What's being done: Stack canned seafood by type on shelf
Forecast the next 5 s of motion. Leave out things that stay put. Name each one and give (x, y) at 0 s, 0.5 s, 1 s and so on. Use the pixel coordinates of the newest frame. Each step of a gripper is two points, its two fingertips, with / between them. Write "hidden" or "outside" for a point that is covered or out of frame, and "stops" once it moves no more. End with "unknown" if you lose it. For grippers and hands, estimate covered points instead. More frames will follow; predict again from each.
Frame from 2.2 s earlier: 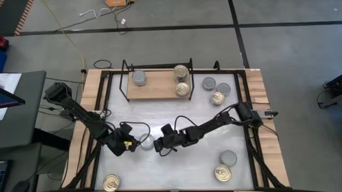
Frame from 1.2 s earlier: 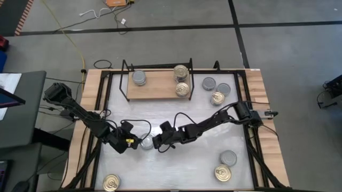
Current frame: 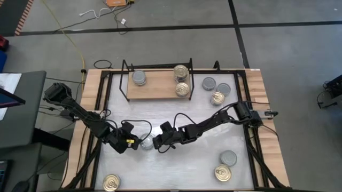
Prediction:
robot's left gripper: (137, 137)/(143, 140) (137, 137)/(143, 141) (137, 137)/(143, 141) (137, 137)/(143, 141) (136, 141)/(142, 143) (136, 142)/(142, 144) (136, 143)/(142, 144) (139, 142)/(144, 143) (139, 144)/(144, 144) stops

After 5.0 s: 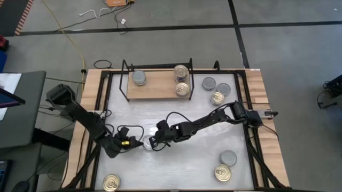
silver seafood can: (150, 142) (150, 142) (150, 141) (151, 141) (151, 140) (152, 140) (152, 140) (152, 141) (152, 140) (151, 130) (148, 115)
robot's left gripper: (139, 145)/(144, 144) (142, 147)/(146, 146) (145, 145)/(150, 144) (144, 148)/(149, 147) (146, 146)/(151, 145) (149, 146)/(153, 145) (148, 145)/(152, 145) (149, 143)/(151, 143) (150, 143)/(152, 142) (154, 129)/(155, 128) (149, 104)/(149, 103)
robot's right gripper: (156, 137)/(156, 137) (157, 137)/(157, 137) (156, 136)/(157, 136) (157, 137)/(158, 136) (157, 137)/(158, 137) (158, 137)/(158, 137) (157, 138)/(158, 137) (158, 142)/(159, 141) (171, 135)/(172, 134) (194, 133)/(195, 132) (199, 124)/(200, 122)

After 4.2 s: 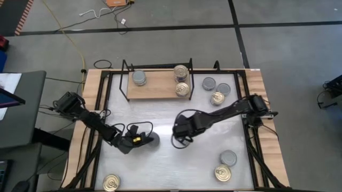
silver seafood can: (152, 140) (150, 124) (147, 109) (144, 93) stops
robot's left gripper: (152, 140)/(153, 139) (153, 116)/(154, 115) (147, 99)/(147, 97) (144, 93)/(144, 90) (141, 93)/(141, 89) (140, 90)/(141, 86) (142, 91)/(142, 87) (143, 93)/(143, 88) (143, 92)/(142, 87) (145, 96)/(146, 92) (142, 98)/(142, 93)
robot's right gripper: (186, 130)/(187, 129) (197, 129)/(198, 128) (199, 122)/(200, 121) (200, 123)/(200, 122) (200, 123)/(200, 122) (197, 124)/(197, 123) (181, 108)/(181, 107) (160, 100)/(160, 100) (156, 96)/(156, 96) (150, 97)/(150, 97) (154, 99)/(154, 98)

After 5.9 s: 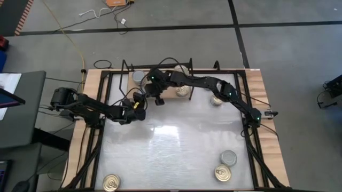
silver seafood can: (144, 91) (144, 91) (144, 91) (144, 91) (143, 91) (139, 92) stops
robot's left gripper: (145, 99)/(146, 95) (143, 97)/(145, 93) (151, 114)/(155, 116) (148, 133)/(149, 138) (134, 125)/(135, 131) (130, 122)/(130, 128) stops
robot's right gripper: (147, 97)/(147, 97) (151, 99)/(151, 99) (161, 99)/(161, 99) (152, 98)/(152, 97) (145, 90)/(145, 90) (140, 91)/(140, 91) (137, 89)/(137, 89) (140, 92)/(140, 92) (141, 91)/(141, 91) (140, 90)/(140, 89) (146, 85)/(146, 85)

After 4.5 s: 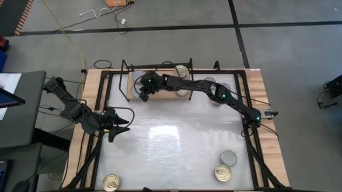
gold pull-tab can: (217, 99) (217, 99) (217, 99) (217, 99) (217, 99) (217, 99) (216, 99) (211, 106) (186, 137) (169, 142) (168, 141)
robot's left gripper: (130, 123)/(130, 128) (130, 123)/(130, 129) (133, 127)/(134, 133) (134, 128)/(135, 134) (135, 125)/(137, 131) (142, 126)/(145, 132) (146, 131)/(149, 135) (146, 131)/(149, 136) (144, 134)/(147, 139) (144, 137)/(147, 143) (146, 139)/(148, 144)
robot's right gripper: (140, 90)/(140, 89) (146, 85)/(146, 85) (162, 115)/(162, 115) (171, 134)/(171, 134) (197, 125)/(198, 125) (218, 100)/(218, 100) (218, 98)/(218, 98) (213, 110)/(213, 110) (188, 139)/(188, 139) (167, 138)/(167, 137) (189, 139)/(189, 138)

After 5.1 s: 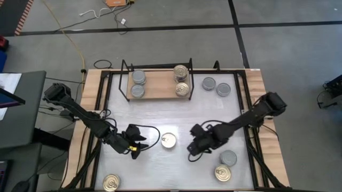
robot's left gripper: (147, 139)/(149, 145) (155, 140)/(158, 144) (156, 140)/(159, 142) stops
robot's right gripper: (193, 140)/(194, 140) (186, 142)/(187, 141) (179, 142)/(183, 140) (176, 136)/(181, 134) (177, 139)/(180, 137) (174, 138)/(178, 137) (172, 141)/(176, 140) stops

